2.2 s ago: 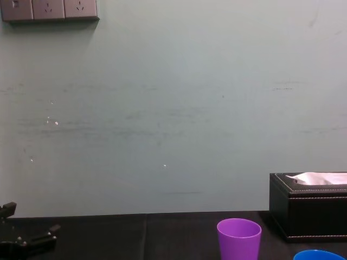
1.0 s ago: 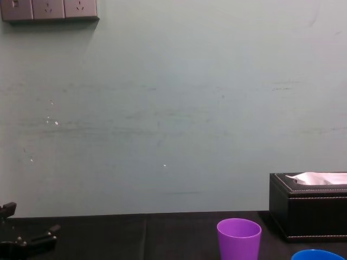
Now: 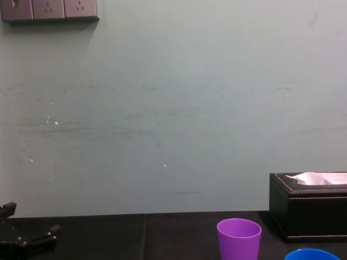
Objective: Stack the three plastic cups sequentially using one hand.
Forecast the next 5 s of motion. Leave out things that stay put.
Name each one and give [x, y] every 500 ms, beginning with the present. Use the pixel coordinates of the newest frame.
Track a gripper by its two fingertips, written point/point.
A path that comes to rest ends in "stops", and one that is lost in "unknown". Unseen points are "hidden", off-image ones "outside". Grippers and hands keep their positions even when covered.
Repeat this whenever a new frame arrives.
blue plastic cup: [312, 255] [311, 241] [310, 227] [282, 204] [260, 190] [251, 192] [245, 195] [244, 201] [243, 208] [242, 216] [240, 233]
right gripper: outside outside [295, 232]/[317, 218] [269, 205]/[287, 196] [247, 190]/[262, 183] [239, 192]/[253, 185] [233, 195]/[246, 188] [232, 202]/[246, 195] [232, 209]/[245, 201] [231, 215]/[247, 206] [229, 215]/[257, 204]

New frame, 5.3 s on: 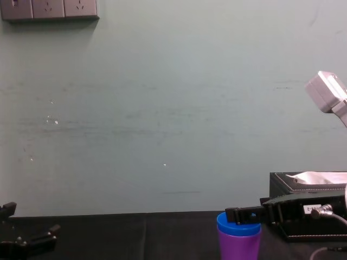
right gripper: [228, 215]/[262, 203] [228, 215]/[262, 203] [229, 203]/[264, 193] [244, 196]/[280, 186] [272, 215]/[297, 196] [298, 244]/[315, 226] [312, 259]/[328, 247] outside outside outside outside

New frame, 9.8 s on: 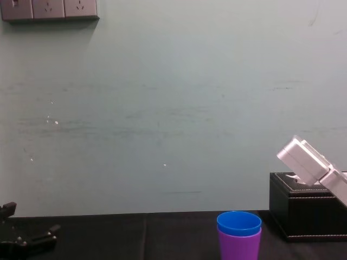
lime green plastic cup: hidden [219, 255] [221, 250] [224, 236] [228, 218] [232, 199] [236, 191] [239, 186] [242, 182] stops
right gripper: outside [213, 259]/[224, 259] [214, 259]/[226, 255] [216, 249]/[229, 238] [219, 231]/[232, 215] [223, 209]/[237, 196] [227, 201]/[240, 188] [230, 195]/[243, 183] [233, 191]/[245, 180] stops

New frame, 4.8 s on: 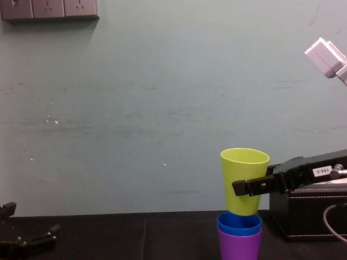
lime green plastic cup: [244, 180] [242, 184] [242, 187] [241, 190] [240, 194] [239, 199] [239, 205] [238, 218] [238, 231] [238, 235] [239, 236]
right gripper: [234, 188]/[247, 178] [233, 192]/[245, 181] [233, 196]/[245, 185] [232, 199]/[245, 187] [231, 203]/[243, 191] [230, 208]/[242, 196] [229, 215]/[242, 202] [229, 219]/[251, 202] [229, 219]/[252, 201] [235, 209]/[259, 191] [245, 193]/[275, 175]

